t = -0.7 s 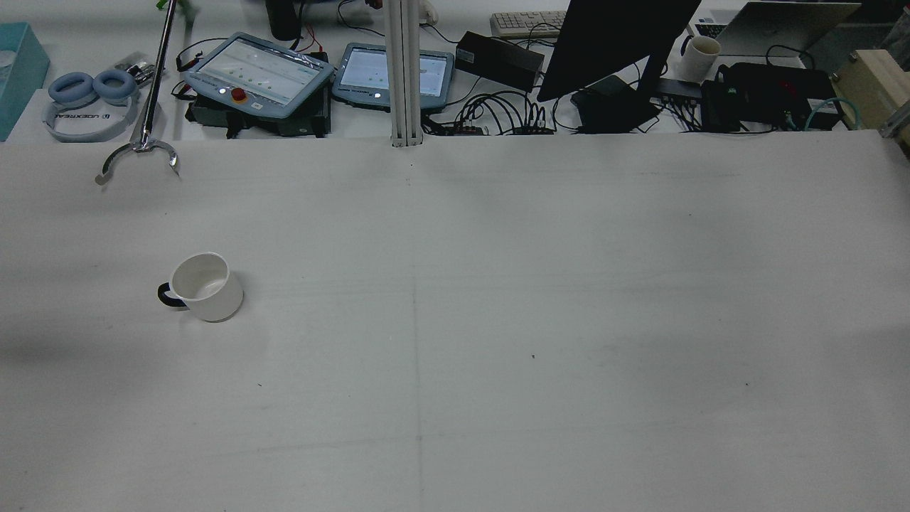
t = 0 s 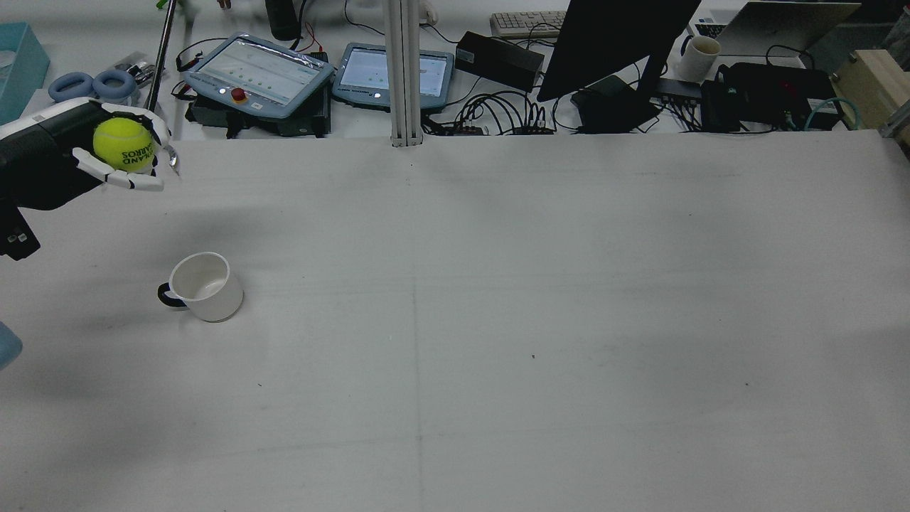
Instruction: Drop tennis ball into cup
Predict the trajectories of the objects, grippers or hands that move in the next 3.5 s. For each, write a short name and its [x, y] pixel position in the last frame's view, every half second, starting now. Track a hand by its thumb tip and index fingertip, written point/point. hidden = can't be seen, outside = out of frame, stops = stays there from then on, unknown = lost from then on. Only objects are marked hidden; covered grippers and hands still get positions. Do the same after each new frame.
yellow tennis ball: [124, 145] [124, 170] [124, 196] [124, 205] [123, 205] [141, 223] [170, 250] [200, 278]
robot hand: [161, 185]/[171, 138] [159, 203]/[174, 163] [157, 221]/[176, 187] [158, 234]/[187, 174] [149, 254]/[185, 150] [139, 233]/[171, 117] [135, 186]/[156, 72] [131, 138]/[141, 28]

